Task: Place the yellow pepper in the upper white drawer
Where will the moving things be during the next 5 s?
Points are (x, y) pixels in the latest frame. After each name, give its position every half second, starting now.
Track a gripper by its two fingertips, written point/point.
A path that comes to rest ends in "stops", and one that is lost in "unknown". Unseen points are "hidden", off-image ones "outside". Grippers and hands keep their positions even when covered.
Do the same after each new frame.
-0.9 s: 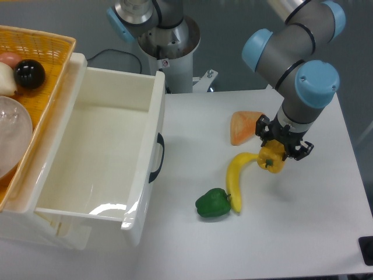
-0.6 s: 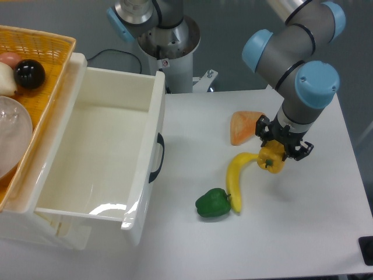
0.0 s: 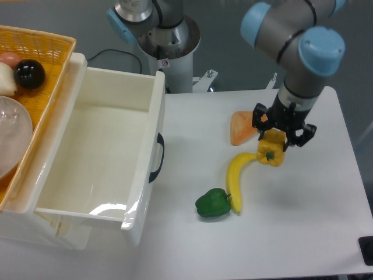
yellow bell pepper: (272, 148) (243, 139) (201, 121) (148, 122) (115, 133) (104, 142) (101, 147) (98, 152) (102, 166) (104, 174) (104, 173)
gripper: (276, 146)/(267, 142) (250, 132)/(240, 129) (205, 114)/(194, 112) (149, 116)/(139, 113) (119, 130)/(109, 124) (106, 141)/(99, 135) (103, 149)/(97, 142) (105, 153)/(93, 137) (107, 155)/(91, 135) (109, 156)/(90, 131) (123, 153)/(99, 127)

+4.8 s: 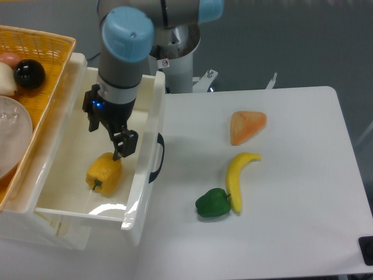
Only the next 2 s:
gripper: (115, 157)/(94, 132) (153, 150)/(123, 125) (221, 150)/(185, 132) (264, 151)/(230, 140) (286, 160)/(255, 147)

